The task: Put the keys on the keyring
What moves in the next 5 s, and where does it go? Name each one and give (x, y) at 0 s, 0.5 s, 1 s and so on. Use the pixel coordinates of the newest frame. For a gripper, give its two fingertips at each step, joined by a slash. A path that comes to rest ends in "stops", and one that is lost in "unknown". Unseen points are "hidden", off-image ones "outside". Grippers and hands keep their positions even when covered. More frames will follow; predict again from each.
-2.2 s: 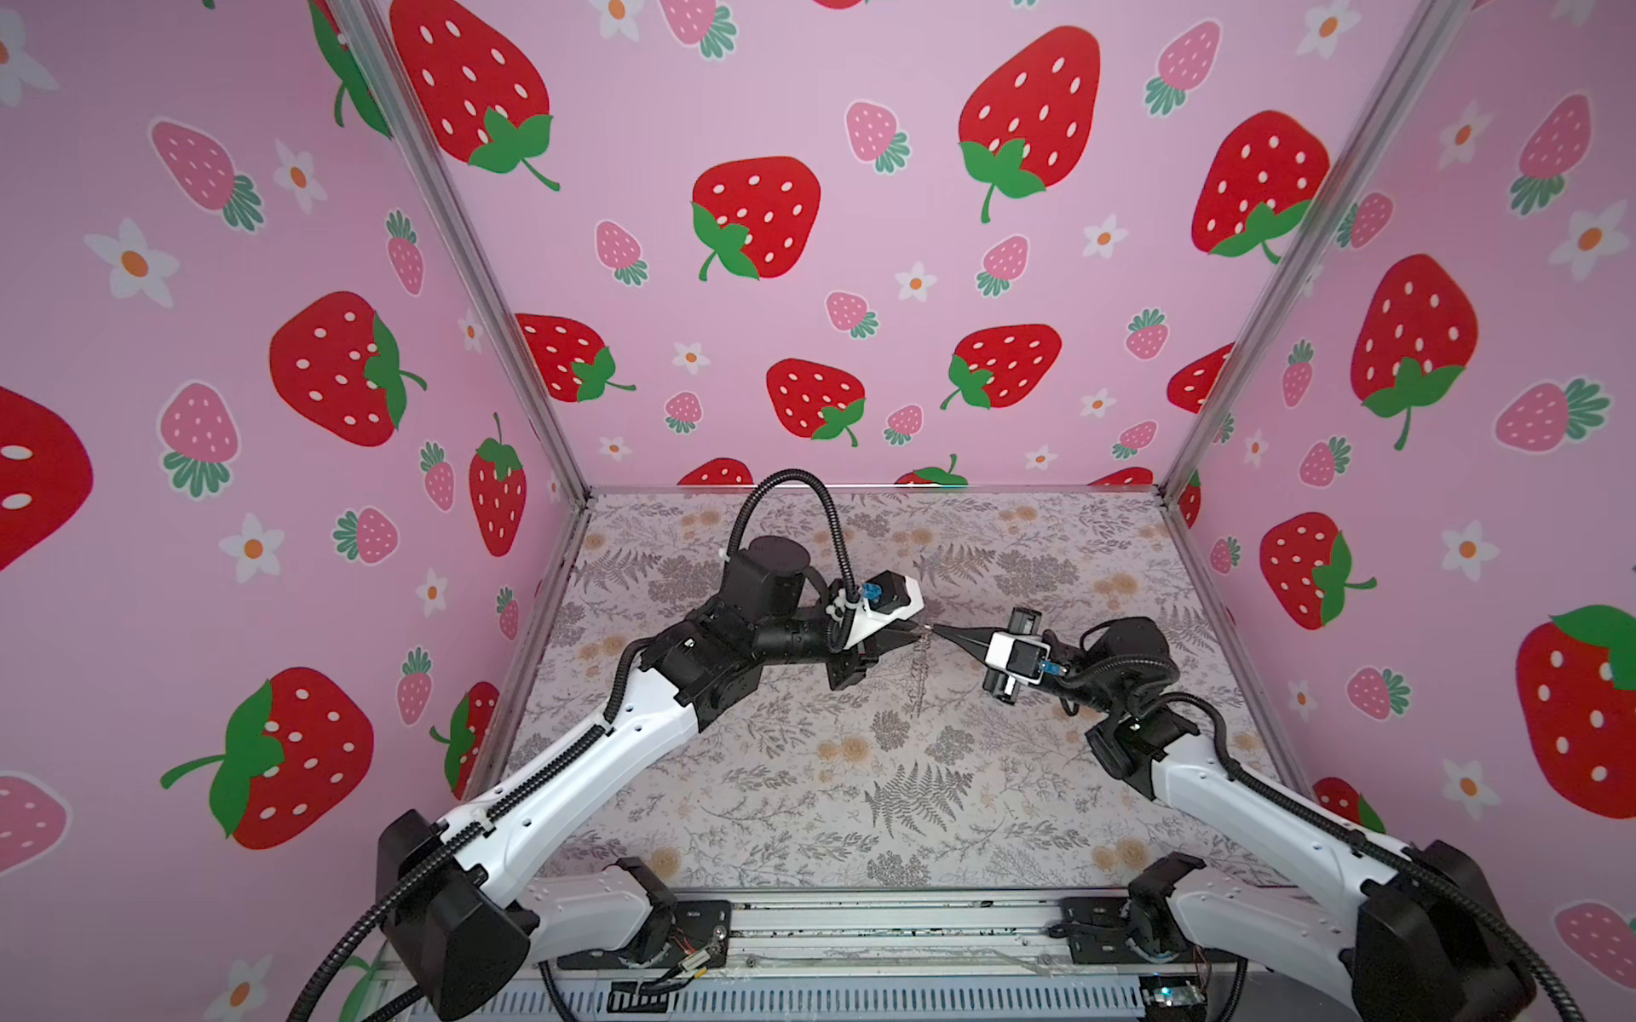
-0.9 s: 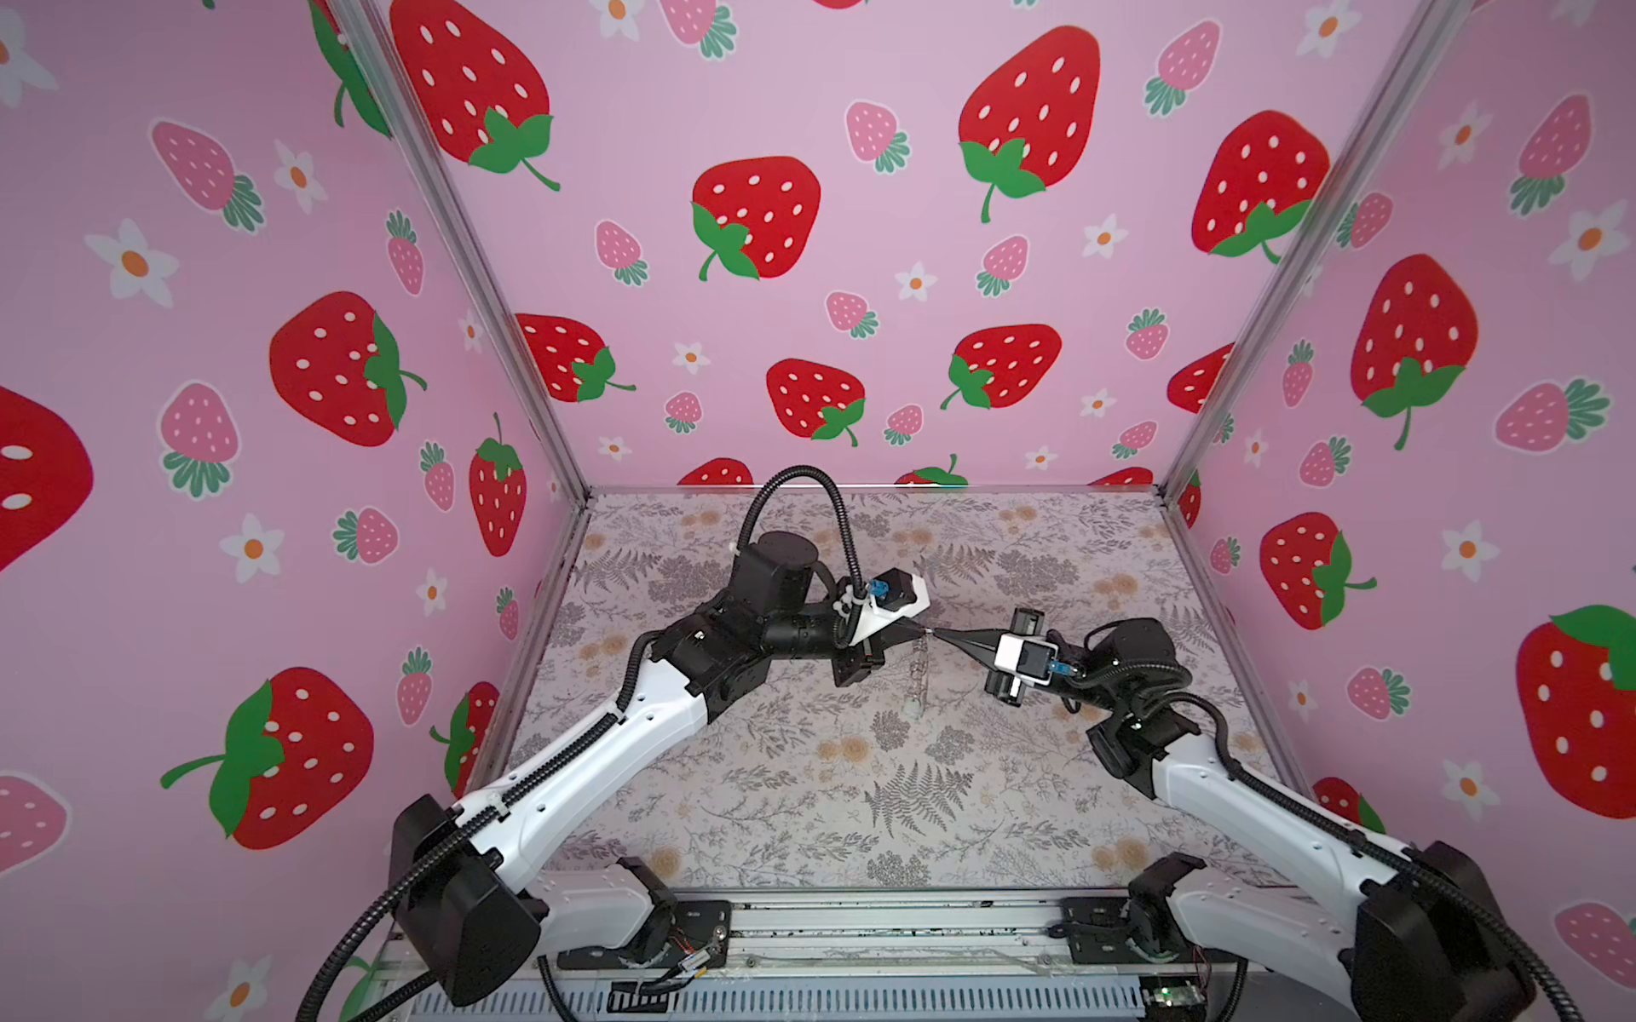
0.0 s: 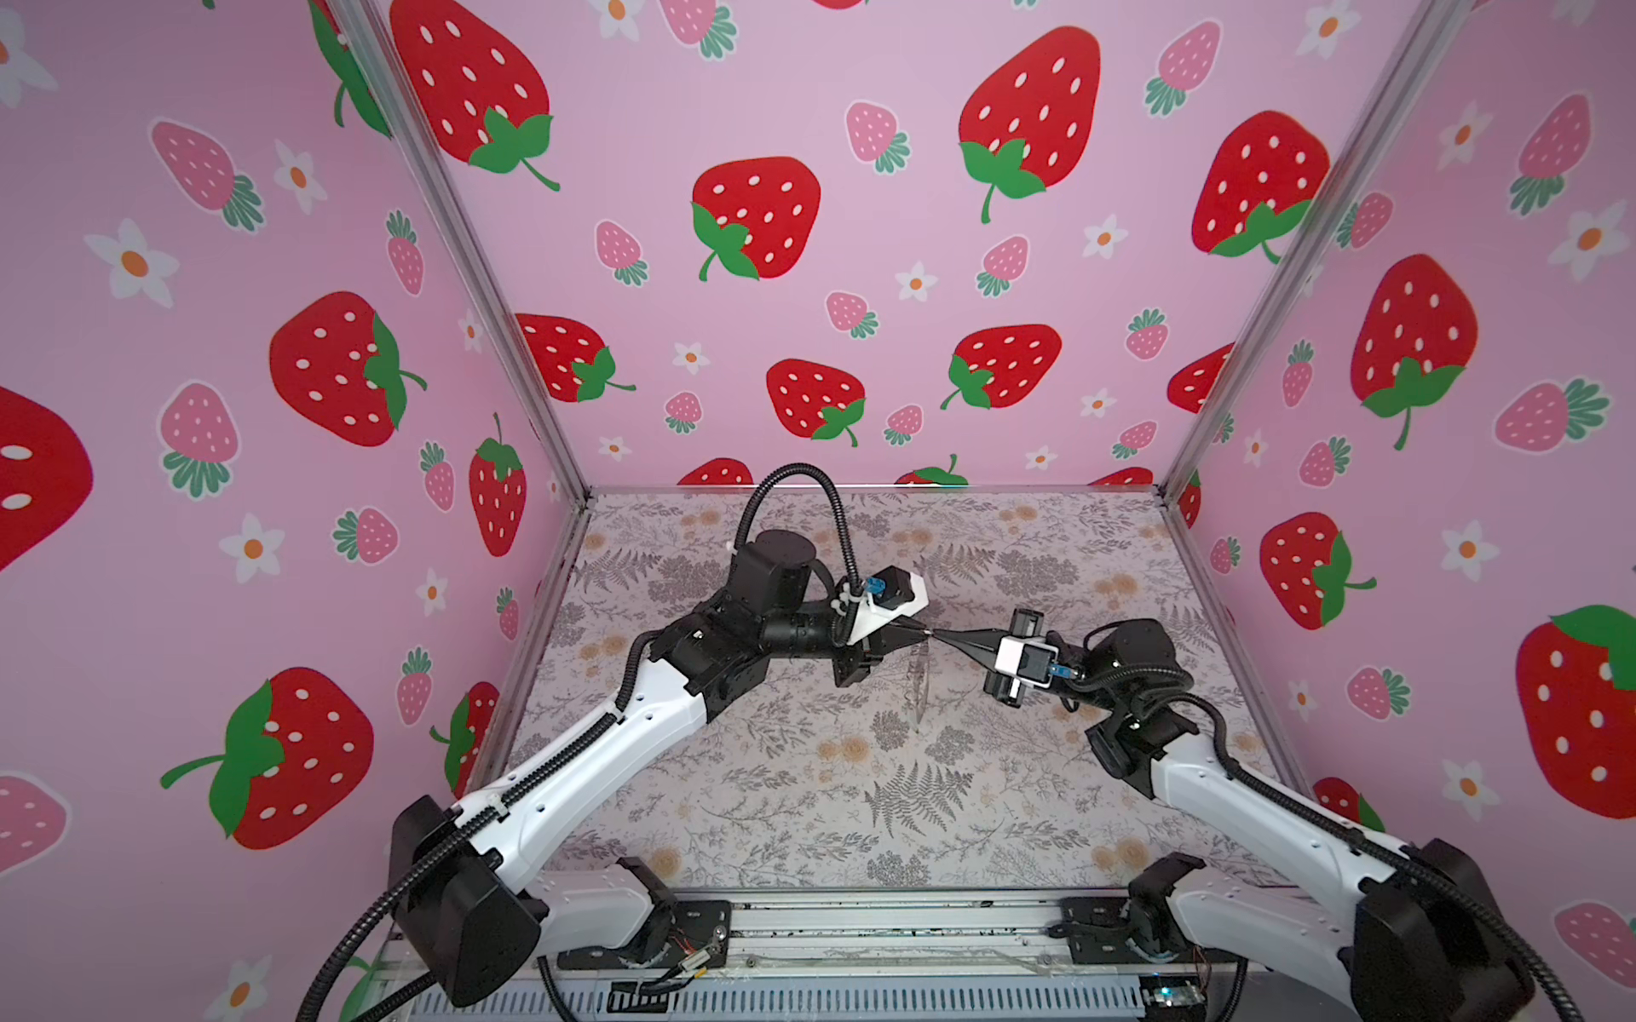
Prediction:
large metal keyring: (920, 675) (923, 675) (922, 675) (921, 676) (919, 677) (914, 677) (882, 667) (804, 658) (767, 655) stops
light blue key: (920, 708) (925, 708) (923, 709) (920, 711) (917, 713) (913, 713) (878, 703) (801, 694) (764, 690) stops
robot's left gripper: (924, 630)/(926, 637) (925, 629)/(927, 641) (924, 630)/(925, 634) (924, 631)/(924, 633) (922, 634)/(922, 636) (917, 637)/(918, 638) (882, 630)/(882, 631) (787, 626)/(788, 628) (740, 621)/(741, 622) stops
robot's right gripper: (935, 630)/(935, 630) (935, 629)/(935, 628) (936, 628)/(936, 628) (936, 629)/(936, 628) (934, 632)/(935, 628) (933, 634)/(937, 620) (935, 620)/(945, 599) (863, 604)/(870, 590) (803, 607)/(812, 596) (783, 615)/(798, 605) (789, 634)/(804, 624)

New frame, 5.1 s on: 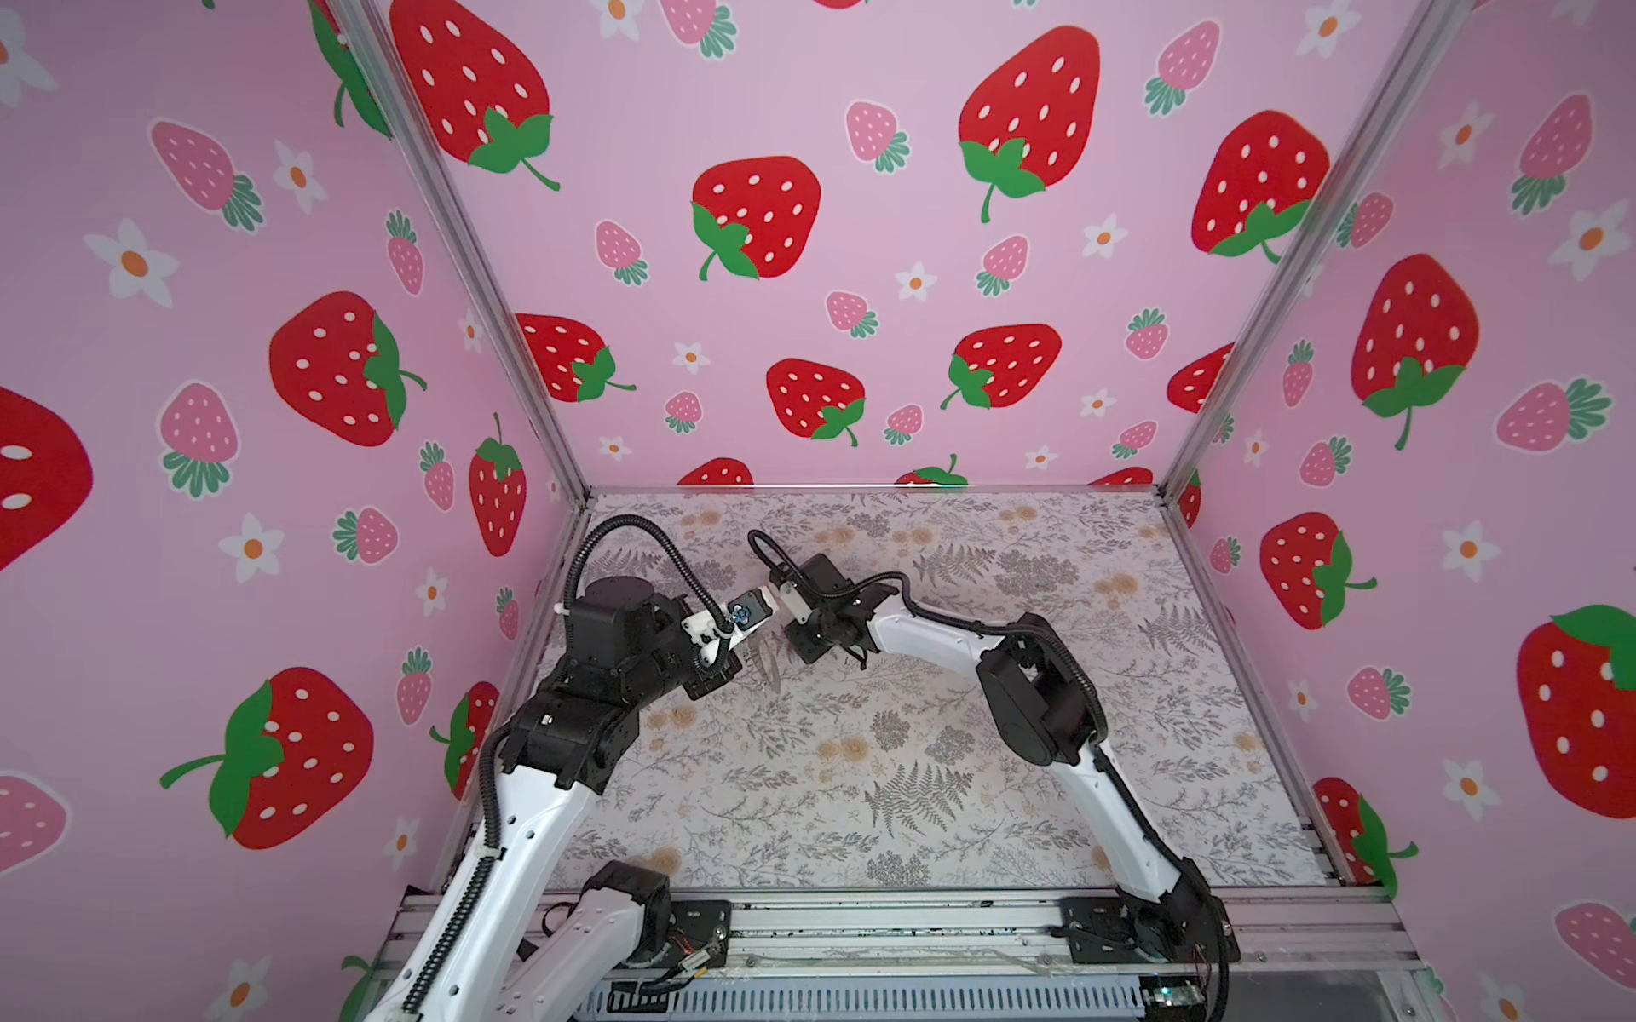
robot's right gripper: (790, 641)/(804, 630) (818, 644)/(829, 634) (825, 625)/(839, 616) (814, 628)/(827, 620) (821, 610)/(834, 604) (833, 623)/(847, 621) (831, 629)/(845, 627) (831, 623)/(843, 622) (830, 621)/(838, 620) stops

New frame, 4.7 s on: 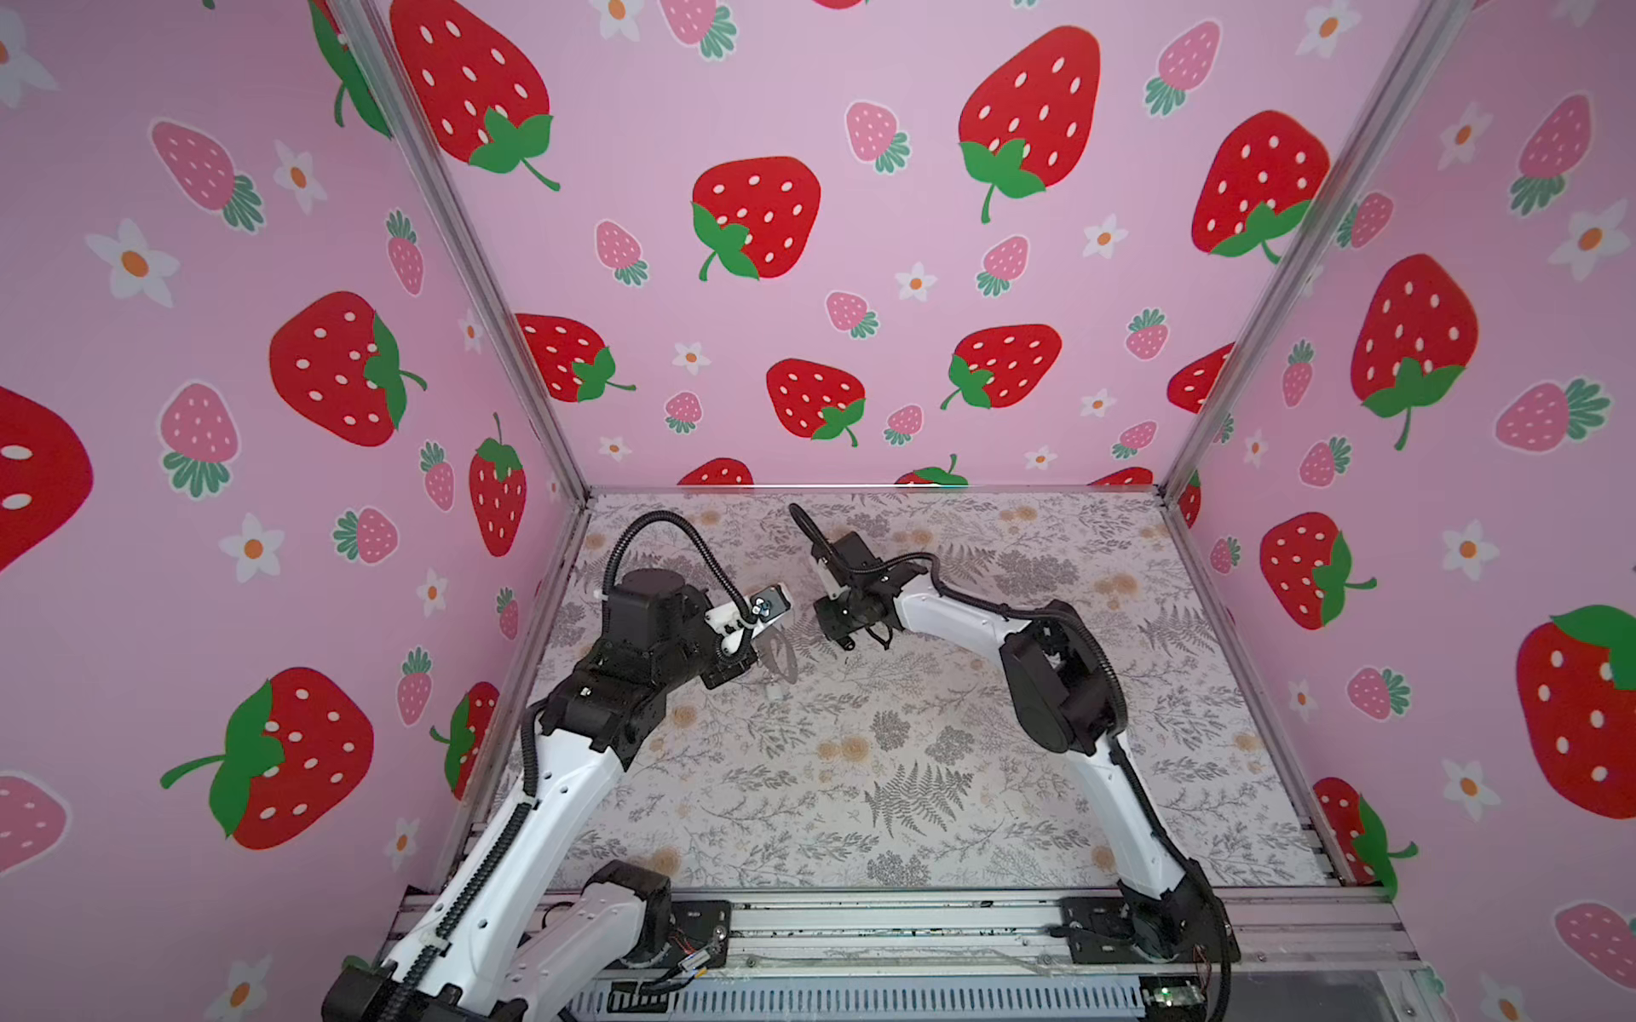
black-headed key: (844, 641) (844, 642) (844, 643) (844, 644) (848, 654) (854, 670) stops
robot's right gripper: (822, 619)/(835, 614) (825, 624)/(838, 619) (824, 621)/(835, 618) (827, 625)/(834, 623) (832, 624)/(833, 624) (841, 654)/(841, 654) (839, 669)/(845, 659) (842, 668)/(848, 659) (850, 662)/(858, 659) (844, 671)/(855, 669) (845, 675)/(856, 674)

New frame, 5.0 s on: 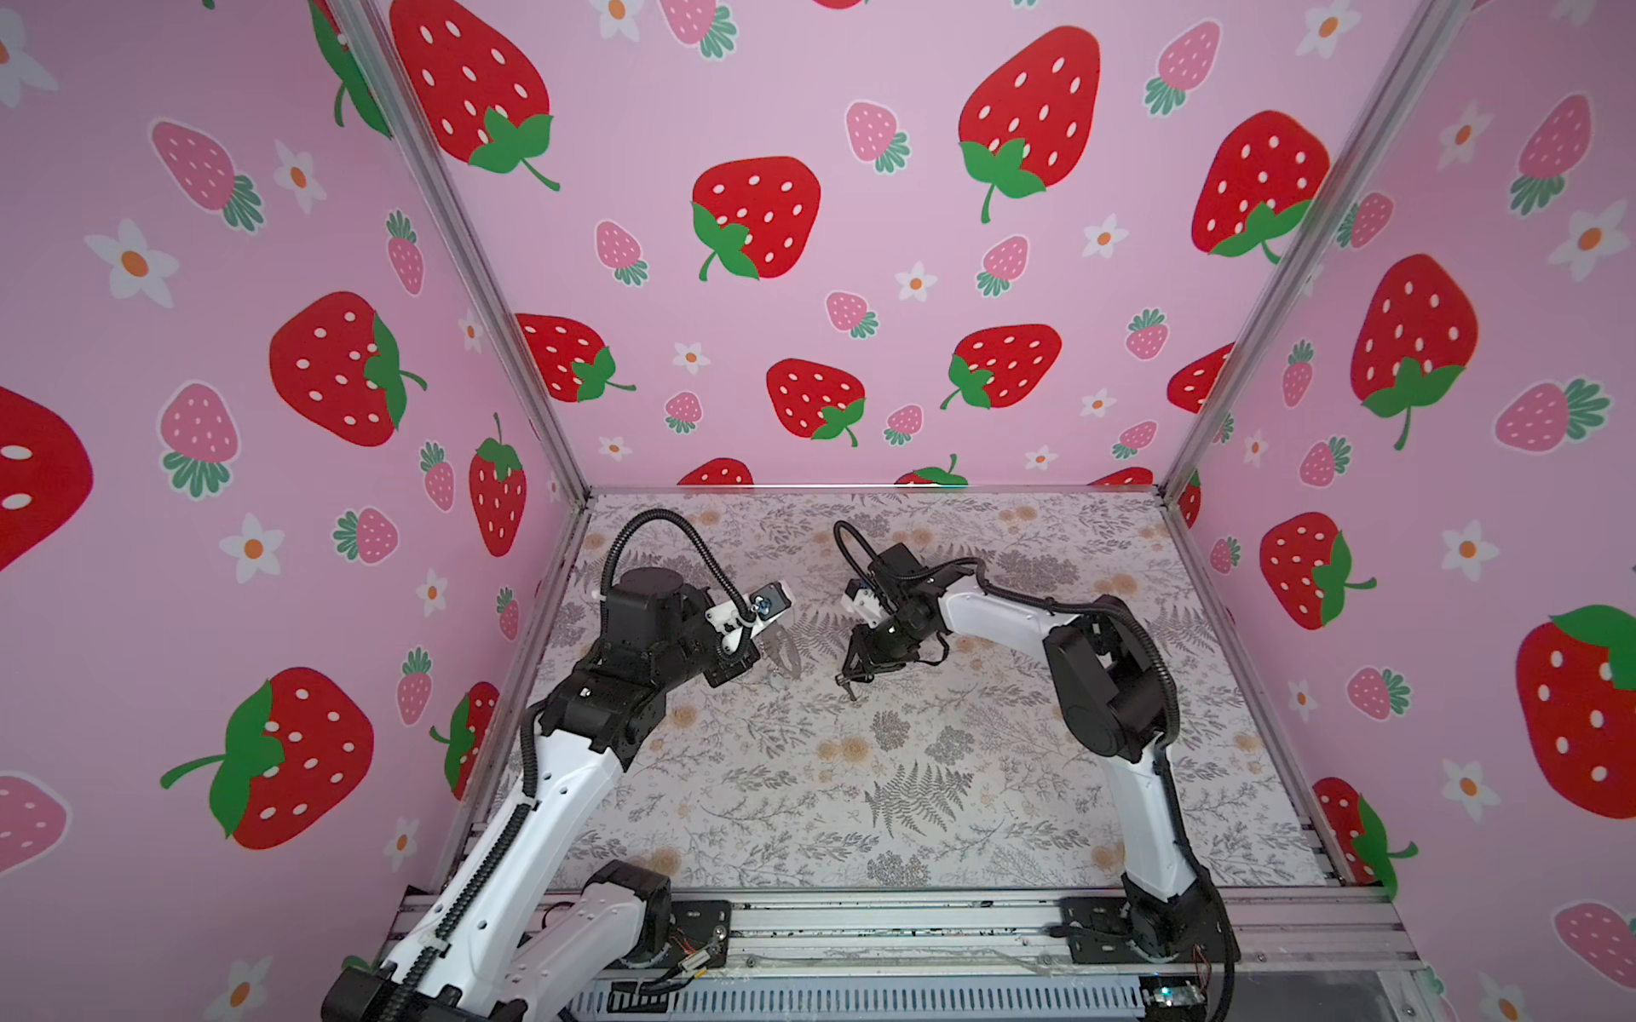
large metal keyring: (780, 649) (780, 649) (780, 649) (780, 649) (780, 649) (801, 647) (843, 642) (874, 640) (896, 641) stops
black-headed key: (854, 677) (854, 677) (854, 677) (854, 677) (850, 670) (872, 632) (893, 620) (902, 628) (910, 626) (927, 612) (933, 606)
light blue key: (774, 685) (774, 685) (774, 685) (774, 685) (774, 685) (796, 683) (838, 679) (867, 677) stops
robot's left gripper: (762, 609)/(762, 610) (762, 609)/(762, 610) (762, 609)/(762, 610) (762, 609)/(762, 610) (762, 609)/(762, 610) (781, 607)/(781, 608) (833, 597)/(833, 598) (852, 590)/(852, 592) (880, 590)/(880, 591) stops
robot's right gripper: (844, 674)/(856, 673) (843, 671)/(852, 671) (845, 669)/(853, 668) (847, 668)/(849, 668) (844, 669)/(844, 669) (886, 600)/(886, 599) (905, 613)/(905, 612) (910, 613)/(910, 613) (907, 612)/(907, 612) (913, 598)/(913, 598) (937, 591)/(937, 590)

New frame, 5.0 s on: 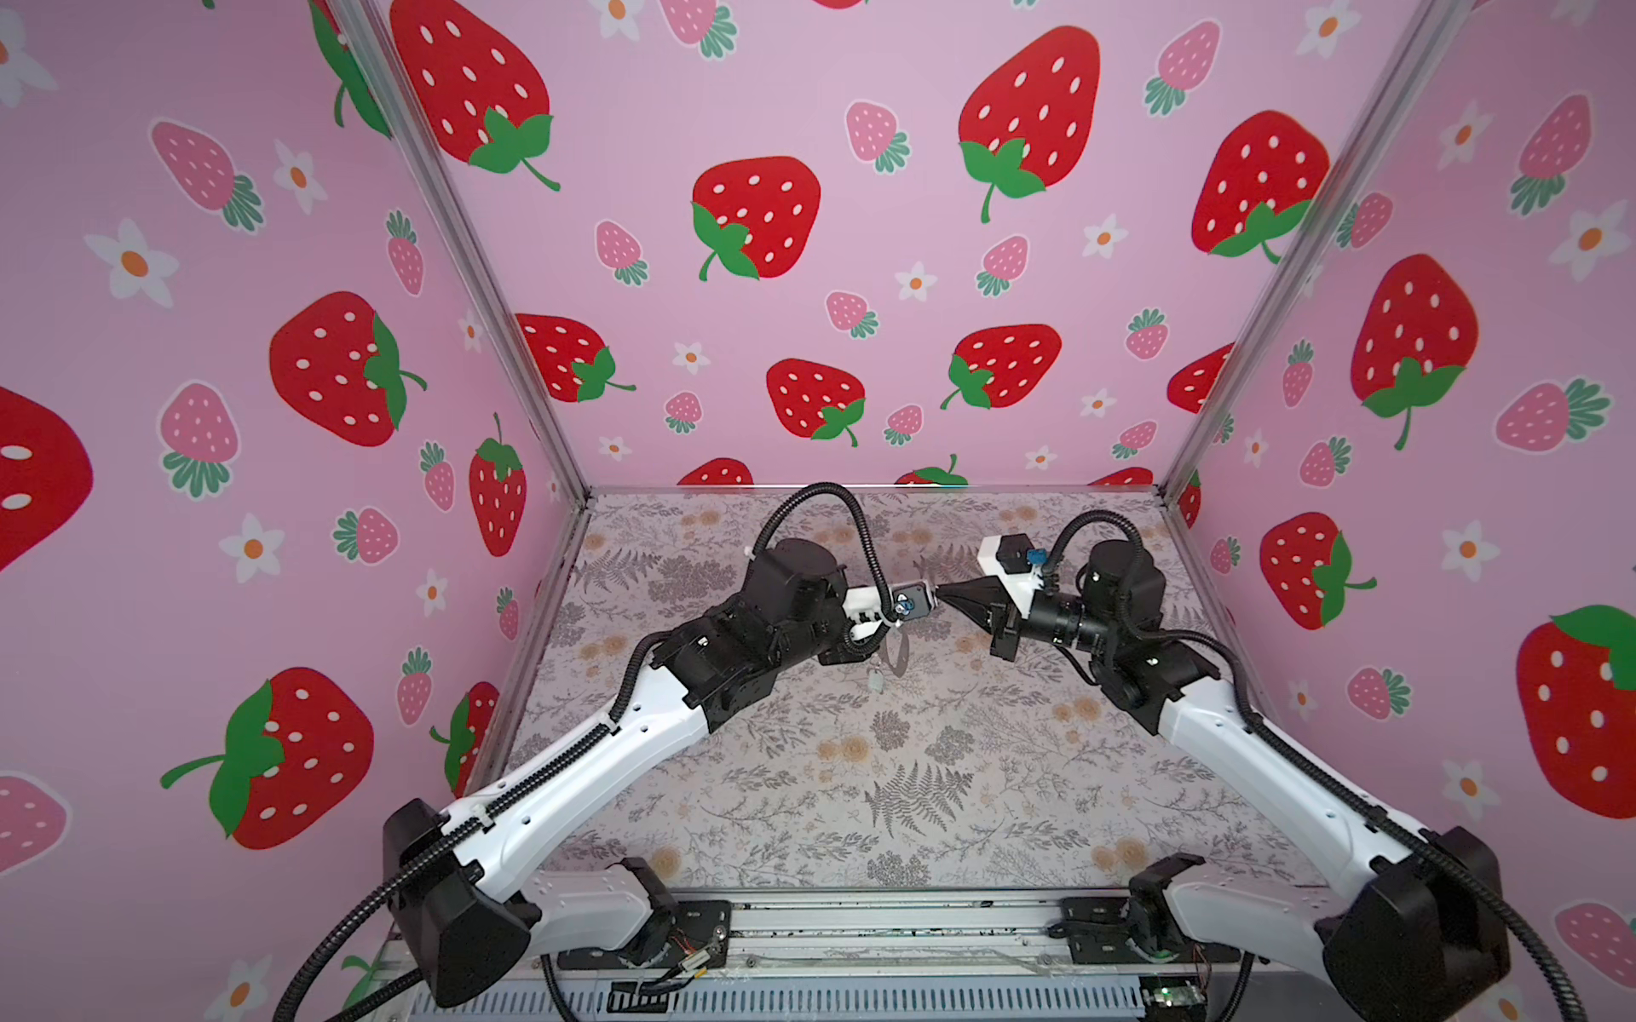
light blue key: (874, 680) (884, 677) (900, 664) stops
robot's left gripper: (883, 593)/(883, 594) (884, 594)/(884, 595) (898, 588)/(899, 589) (907, 583)/(907, 584) (912, 585)/(912, 587) (913, 586)/(914, 587) (912, 585)/(912, 586) (910, 584)/(911, 585) (907, 586)/(908, 587) (905, 584)/(906, 585) (910, 570)/(910, 571)
robot's right gripper: (938, 590)/(938, 590) (945, 587)/(945, 587) (939, 592)/(939, 592) (934, 594)/(935, 594) (931, 590)/(931, 590) (930, 588)/(930, 588) (929, 585)/(929, 584) (933, 583)/(933, 583) (929, 586)/(929, 586) (921, 584)/(923, 580) (942, 571)/(950, 554)

